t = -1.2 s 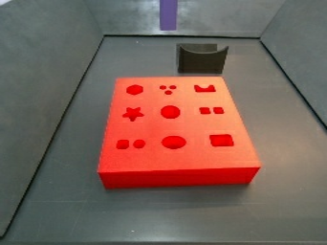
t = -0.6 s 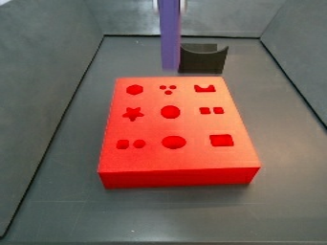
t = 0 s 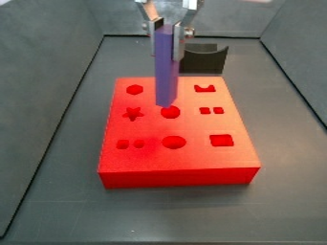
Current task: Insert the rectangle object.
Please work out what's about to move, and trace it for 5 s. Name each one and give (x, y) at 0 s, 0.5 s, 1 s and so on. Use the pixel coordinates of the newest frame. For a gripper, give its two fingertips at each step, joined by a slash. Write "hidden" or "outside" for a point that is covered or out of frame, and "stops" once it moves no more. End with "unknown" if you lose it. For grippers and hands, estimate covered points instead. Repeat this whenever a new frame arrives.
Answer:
purple rectangular block: (167, 65) (177, 85) (198, 109) (208, 107) (208, 103) (207, 98) (215, 100) (223, 103) (227, 107) (232, 110) (230, 113)
gripper: (180, 57)/(154, 52) (183, 78)/(162, 69) (210, 108)/(188, 96) (223, 104)/(205, 90) (214, 103)/(204, 87) (210, 98)/(203, 80) (216, 106)/(212, 87) (233, 109)/(228, 91) (241, 114)/(235, 96) (240, 115)/(234, 97) (241, 115)/(232, 98)

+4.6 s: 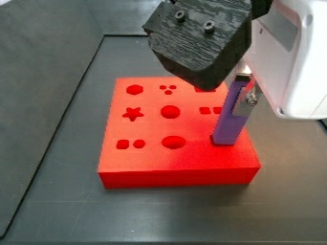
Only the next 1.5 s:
purple rectangular block: (232, 110) (230, 113) (229, 121) (227, 132)
gripper: (240, 115)/(233, 97) (239, 116)/(231, 99) (236, 123)/(228, 106) (232, 139)/(225, 121)

